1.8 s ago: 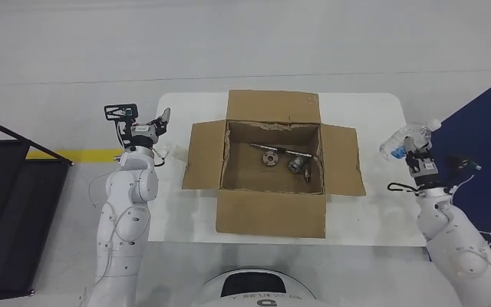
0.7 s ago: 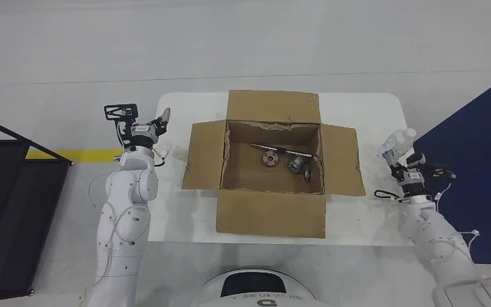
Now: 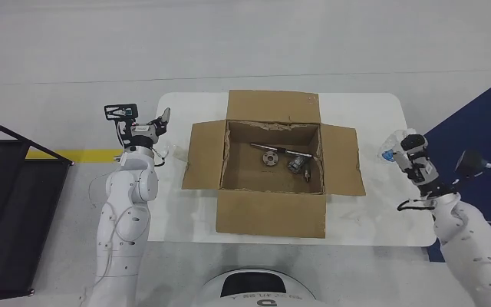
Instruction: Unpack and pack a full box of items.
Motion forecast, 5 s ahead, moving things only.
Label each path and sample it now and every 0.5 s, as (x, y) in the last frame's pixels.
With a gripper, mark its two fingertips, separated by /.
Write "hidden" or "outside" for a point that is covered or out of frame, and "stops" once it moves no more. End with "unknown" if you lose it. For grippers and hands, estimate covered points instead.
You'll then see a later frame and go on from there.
long metal shaft: (282, 150) (282, 150) (282, 150) (282, 150) (282, 150) (282, 150) (280, 150) (281, 146) (344, 134) (377, 168) (371, 173)
robot's right gripper: (395, 157)/(410, 136) (389, 160)/(404, 137) (326, 193)/(336, 143) (289, 180)/(295, 148) (270, 166)/(281, 137) (272, 159)/(280, 143) (276, 151)/(277, 150) (276, 147)/(277, 146) (338, 135)/(340, 134) (373, 167)/(374, 166) (366, 172)/(367, 172)

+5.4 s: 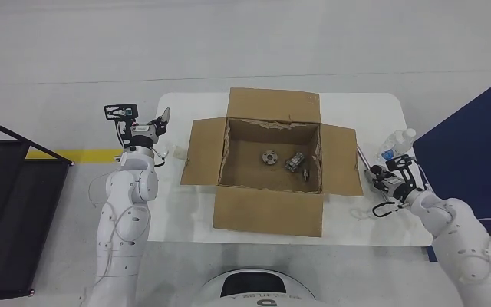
long metal shaft: (371, 173) (367, 183) stops
robot's right gripper: (364, 176)/(369, 174) (364, 180)/(376, 175) (379, 171)/(394, 166) (343, 173)/(362, 152) (320, 198)/(345, 153) (278, 180)/(291, 139) (260, 177)/(270, 143) (260, 168)/(265, 152) (263, 162)/(268, 150) (263, 158)/(264, 154) (267, 158)/(269, 153)

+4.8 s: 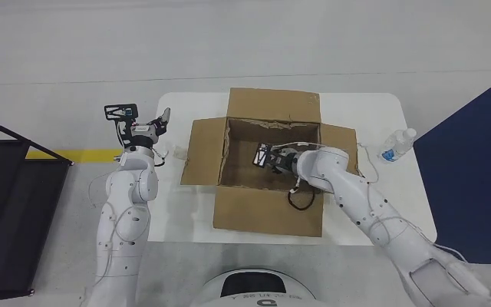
round metal flange: hidden (335, 169) (358, 177) (381, 184) (391, 187) (391, 186) (389, 185) stops
robot's right gripper: (265, 160)/(267, 156) (296, 157)/(298, 152) (362, 180)/(367, 176) (366, 179)/(371, 176) (383, 176)/(388, 175) (387, 179)/(392, 178) (382, 179)/(389, 177) (375, 183)/(393, 178) (389, 179)/(415, 172) (380, 188)/(423, 166) (362, 187)/(407, 143)

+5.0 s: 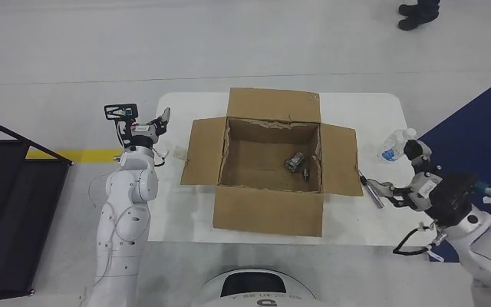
chunky metal cylinder: (295, 162) (295, 162) (295, 162) (295, 162) (295, 162) (284, 160) (314, 157) (371, 157) (396, 167) (397, 169) (409, 175)
robot's right gripper: (362, 187)/(407, 143) (289, 194)/(313, 145) (278, 176)/(298, 142) (281, 168)/(292, 152) (286, 170)/(294, 161) (279, 163)/(279, 163) (298, 165)/(299, 164) (395, 158)/(395, 158) (413, 169)/(413, 169) (418, 165)/(418, 165) (425, 171)/(425, 171)

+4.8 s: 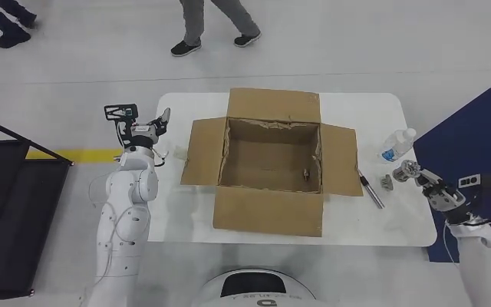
chunky metal cylinder: (406, 171) (414, 180) (409, 182) (409, 182) (409, 182) (409, 182) (409, 182) (409, 182) (409, 182) hidden (409, 182)
robot's right gripper: (422, 168)/(422, 168) (431, 177)/(430, 177) (424, 180)/(424, 180) (427, 180)/(422, 183) outside/(451, 180) (470, 176)/(429, 173) (362, 195)/(346, 183) (370, 183)/(358, 170) (299, 166)/(331, 157) (259, 158)/(299, 149) (271, 165)/(308, 160)

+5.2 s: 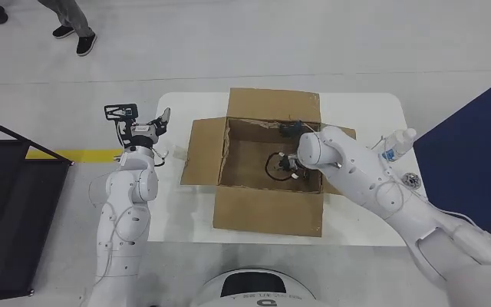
small metal fitting: (306, 174) (307, 174) (308, 175) (308, 175) (308, 175) hidden hidden hidden hidden (364, 160) (400, 201)
robot's right gripper: (272, 168)/(307, 163) (266, 167)/(299, 163) (274, 174)/(307, 170) (281, 171)/(301, 169) (280, 168)/(300, 166) (283, 167)/(309, 164) (282, 173)/(312, 169) (292, 167)/(295, 167) (280, 144)/(283, 143) (378, 144)/(380, 144) (398, 194)/(400, 195)

